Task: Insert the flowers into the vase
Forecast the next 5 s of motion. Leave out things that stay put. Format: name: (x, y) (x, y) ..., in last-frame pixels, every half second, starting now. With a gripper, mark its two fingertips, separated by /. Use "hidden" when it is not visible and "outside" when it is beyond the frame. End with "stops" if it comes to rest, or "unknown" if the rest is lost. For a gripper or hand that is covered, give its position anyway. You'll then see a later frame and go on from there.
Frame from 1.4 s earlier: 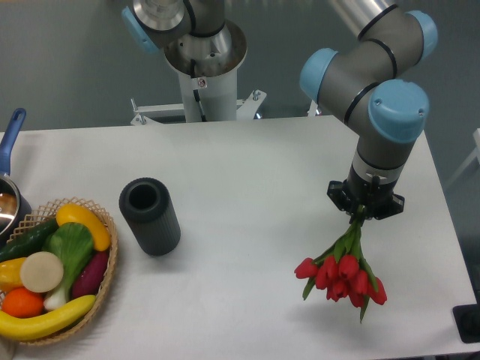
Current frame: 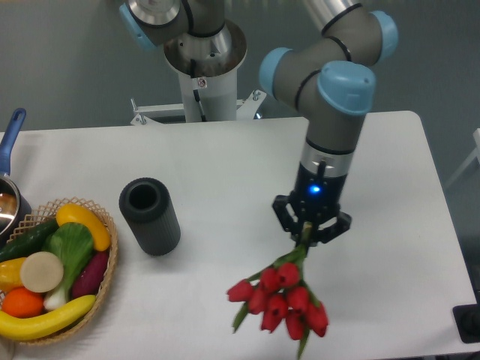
red tulip bouquet: (282, 294) (211, 280) (143, 215) (94, 159) (72, 134) (67, 146) (73, 162) (83, 178) (111, 190) (121, 195) (120, 195)
gripper: (303, 249)/(303, 249) (241, 256)/(241, 256) (174, 219)/(174, 219) (132, 179)/(132, 179) (110, 160)/(110, 160) (100, 168)/(100, 168) (107, 182)/(107, 182) (118, 198)/(117, 198) (150, 206)/(129, 174) (163, 197)/(137, 162) (217, 184)/(182, 155)

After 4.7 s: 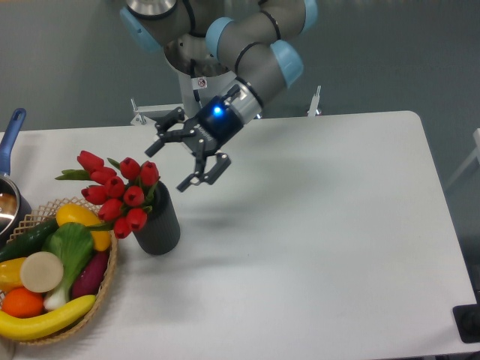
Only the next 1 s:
gripper: (176, 187)/(147, 155) (259, 183)/(220, 157) (345, 192)/(302, 177)

